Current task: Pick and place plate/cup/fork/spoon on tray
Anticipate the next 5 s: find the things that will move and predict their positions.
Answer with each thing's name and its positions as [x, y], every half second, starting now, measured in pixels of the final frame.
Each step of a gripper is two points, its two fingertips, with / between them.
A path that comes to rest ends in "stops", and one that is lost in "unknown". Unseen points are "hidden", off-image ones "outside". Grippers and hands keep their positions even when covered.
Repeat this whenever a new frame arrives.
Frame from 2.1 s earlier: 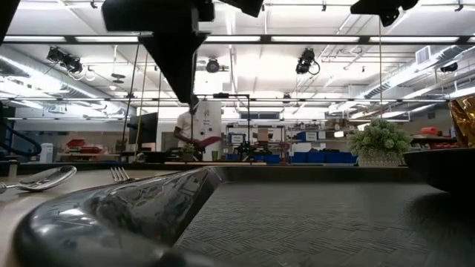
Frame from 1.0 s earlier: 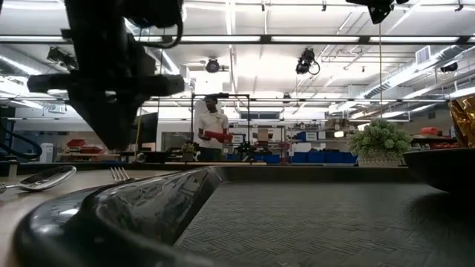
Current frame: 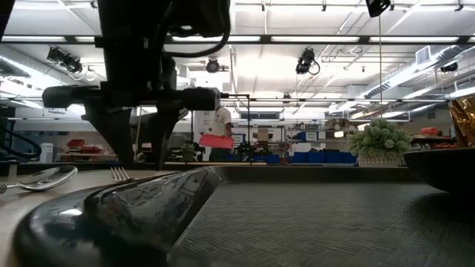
fork with orange handle: [126, 179] [130, 179] [138, 179] [148, 179] [148, 179] [148, 179] [148, 179] [149, 179] [150, 178] [186, 154] [240, 142]
robot's left gripper: [131, 168]/[158, 169] [123, 174]/[151, 176] [116, 188]/[136, 191] [123, 191]/[128, 192] [124, 185]/[146, 189] [142, 166]/[158, 167] [145, 174]/[159, 175] [143, 184]/[158, 185] [150, 185]/[152, 185] [174, 148]/[176, 148] [271, 120]/[274, 118]

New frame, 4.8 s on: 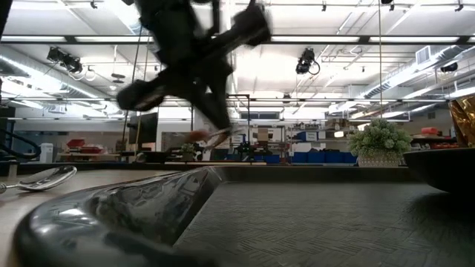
fork with orange handle: [212, 136] [281, 150] [350, 163] [405, 177] [406, 191] [407, 205] stops
robot's left gripper: [224, 136]/[227, 134] [307, 100]/[310, 97] [370, 114]/[374, 112] [361, 167]/[371, 162] [342, 160]/[369, 147] [163, 95]/[173, 93] [77, 86]/[77, 86] [53, 102]/[53, 102] outside/[1, 146] outside/[33, 152] outside/[24, 188]

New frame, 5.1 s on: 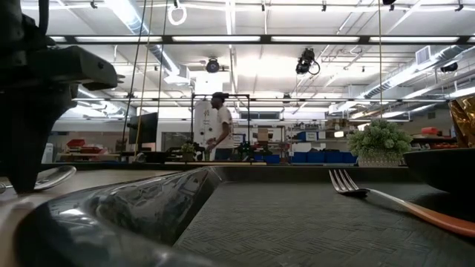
spoon with tan handle: [26, 183] [28, 183] [39, 172] [59, 145] [154, 89] [258, 62] [310, 111] [327, 171] [338, 174] [345, 203] [347, 215]
robot's left gripper: outside/[24, 192] outside/[1, 200] [4, 191]/[18, 189] [70, 152]/[82, 149] [178, 113]/[189, 105] [262, 89]/[272, 79] [294, 118]/[307, 110] [301, 164]/[316, 156] [289, 170]/[321, 154] [299, 105]/[323, 90] [341, 32]/[348, 29]

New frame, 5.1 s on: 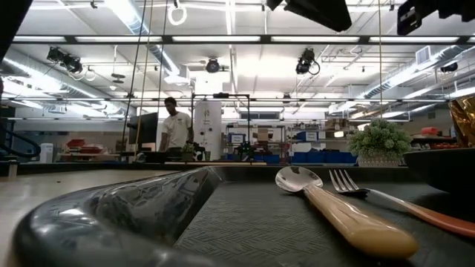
robot's left gripper: [341, 29]/[347, 27] [322, 49]/[323, 52] [317, 47]/[318, 48] [289, 50]/[289, 50] [295, 28]/[295, 27] outside outside outside outside outside outside
robot's right gripper: outside [389, 5]/[389, 5] [371, 29]/[371, 29] [366, 36]/[366, 37] stops

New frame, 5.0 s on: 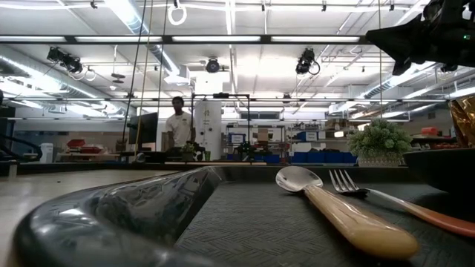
robot's left gripper: outside outside outside outside outside [128, 40]/[127, 39] [128, 68]/[128, 68] [129, 70]/[128, 70] [127, 67]/[127, 66] stops

